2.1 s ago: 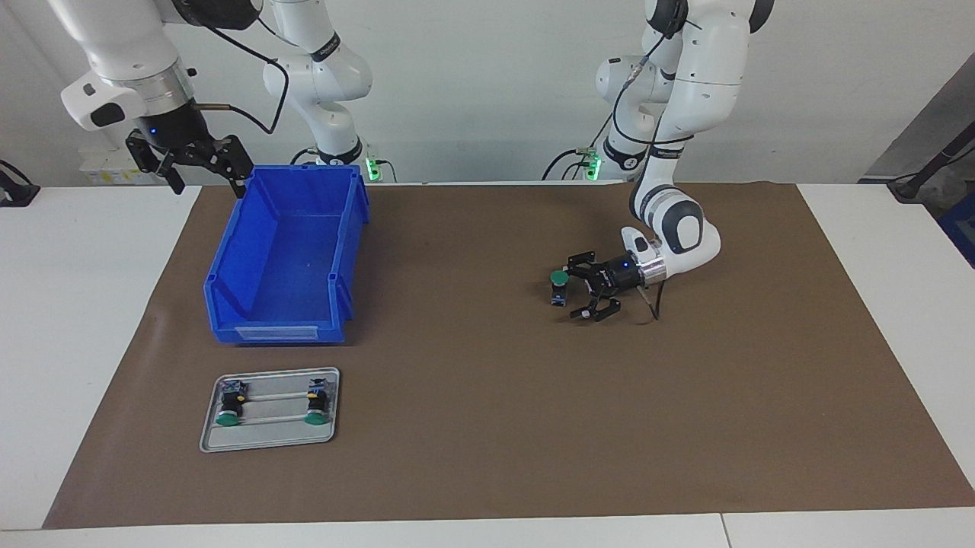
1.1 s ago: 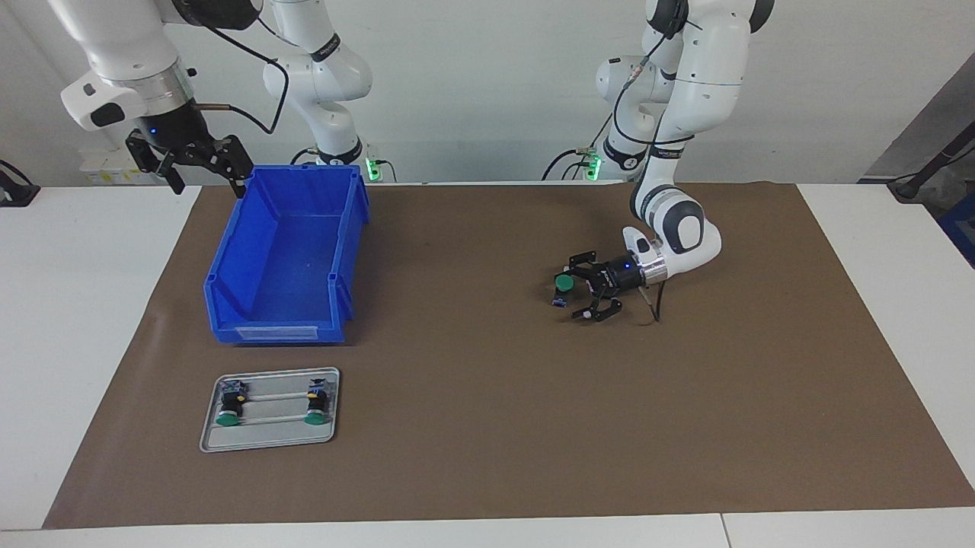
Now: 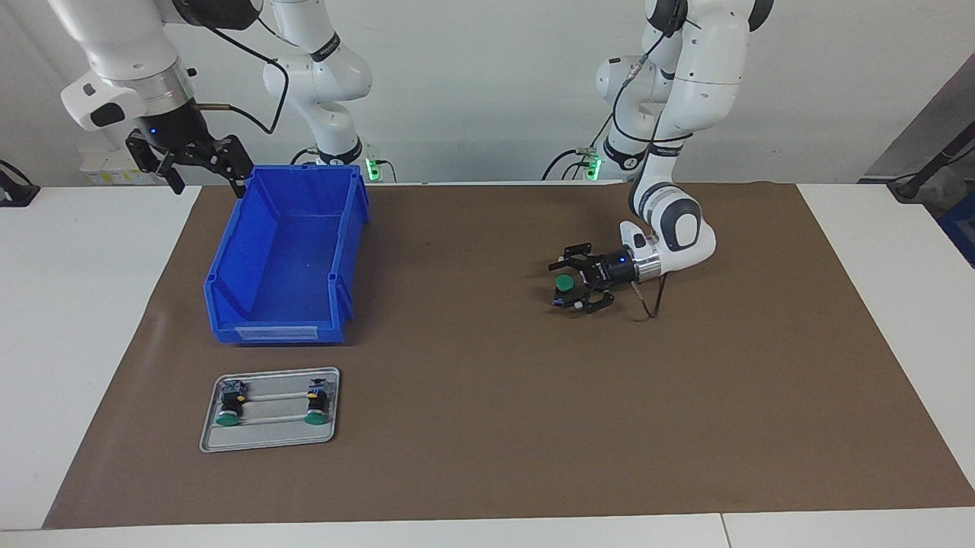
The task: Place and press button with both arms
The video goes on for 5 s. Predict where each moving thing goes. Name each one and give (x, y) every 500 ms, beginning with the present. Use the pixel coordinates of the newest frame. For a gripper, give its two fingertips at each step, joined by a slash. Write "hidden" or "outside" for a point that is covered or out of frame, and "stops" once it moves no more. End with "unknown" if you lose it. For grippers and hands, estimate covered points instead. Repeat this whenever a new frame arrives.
robot's left gripper: (550, 272)/(564, 307) (549, 264)/(562, 300) (552, 256)/(565, 296) (528, 266)/(544, 311) (529, 270)/(553, 314) (612, 263)/(646, 302) (679, 220)/(725, 251) (715, 198)/(769, 208) (715, 198)/(767, 199) (716, 193)/(767, 194) (659, 216)/(705, 215)

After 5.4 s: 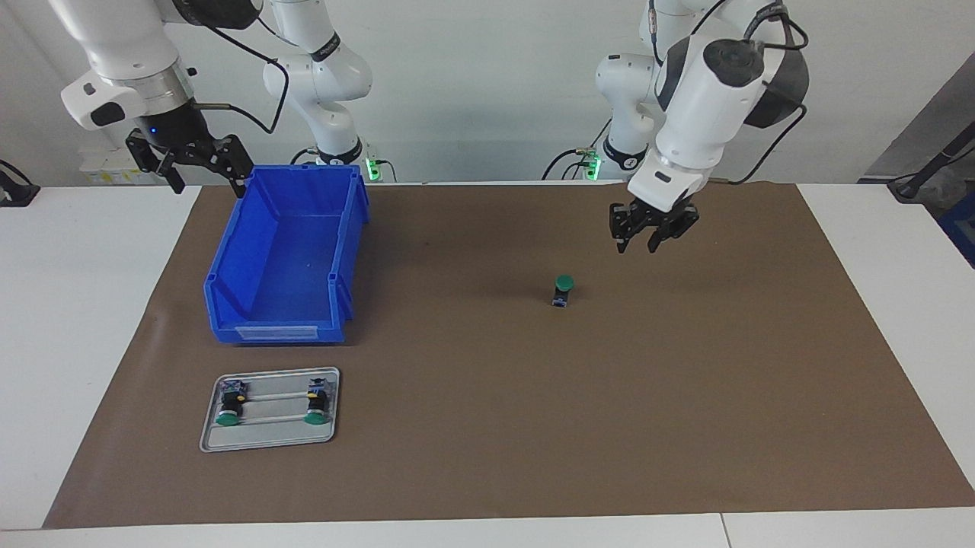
robot's left gripper: (615, 268)/(633, 268) (606, 286)/(606, 286) (583, 286)/(583, 286) (570, 281)/(570, 281) (566, 278)/(567, 278) (563, 276)/(563, 276) (561, 277)/(561, 277) (561, 278)/(561, 278) (569, 276)/(569, 276) (666, 272)/(666, 272) (749, 244)/(750, 244)

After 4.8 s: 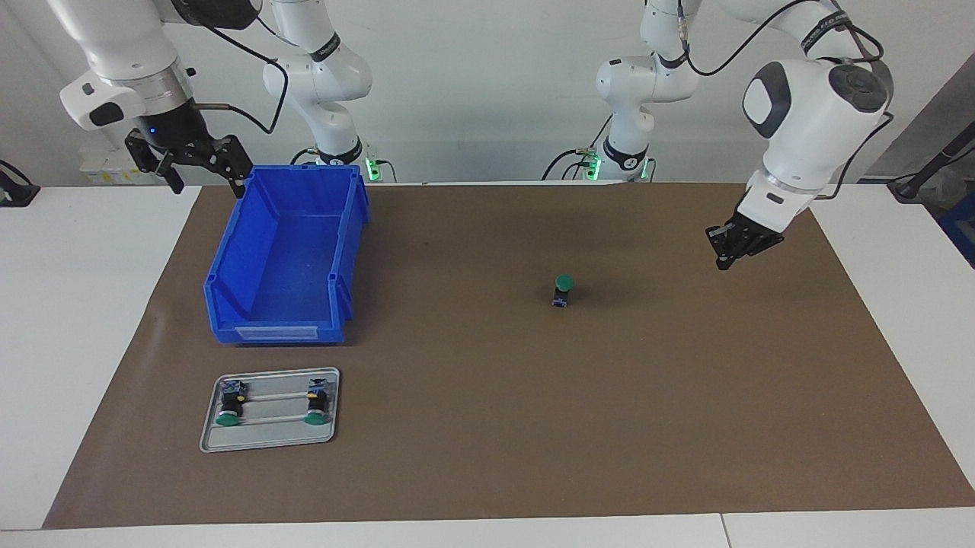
green-capped push button: (562, 291) (562, 291) (562, 291) (562, 291) (562, 291) (562, 291) (562, 291) (562, 291) (552, 297) (464, 287) (353, 275)
robot's left gripper: (736, 260)/(737, 260) (754, 217)/(758, 217) (732, 223)/(778, 223) (741, 230)/(793, 229) (743, 238)/(795, 236) (744, 228)/(798, 226) (748, 231)/(801, 227) (748, 227)/(802, 222) stops
robot's right gripper: (183, 189)/(240, 193) (284, 215)/(338, 220) (429, 251)/(471, 266) (493, 251)/(530, 268) (536, 255)/(571, 269) (543, 281)/(579, 294) (545, 283)/(581, 296) (548, 287)/(576, 297) (549, 298)/(562, 302) (453, 289)/(469, 294) (320, 276)/(338, 278)

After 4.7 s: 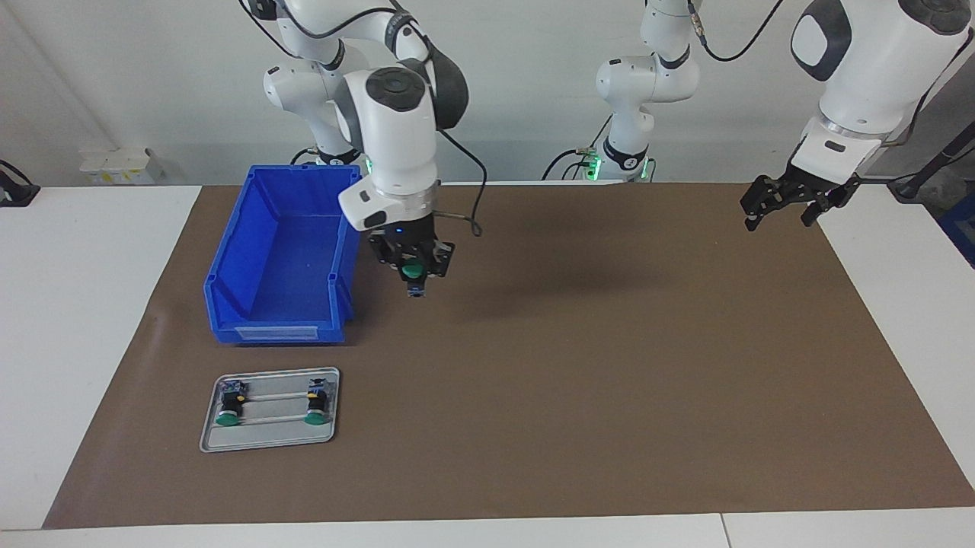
green-capped push button: (414, 279) (316, 275) (279, 280) (284, 280) (287, 286) stops
robot's right gripper: (401, 279)/(418, 283) (289, 277)/(307, 278) (269, 280)/(286, 280) (279, 283)/(294, 283) (283, 288)/(300, 287) (264, 283)/(304, 282) (214, 237)/(265, 238) (172, 178)/(228, 184) (184, 183)/(240, 189) (190, 186)/(246, 191) (197, 186)/(253, 191)

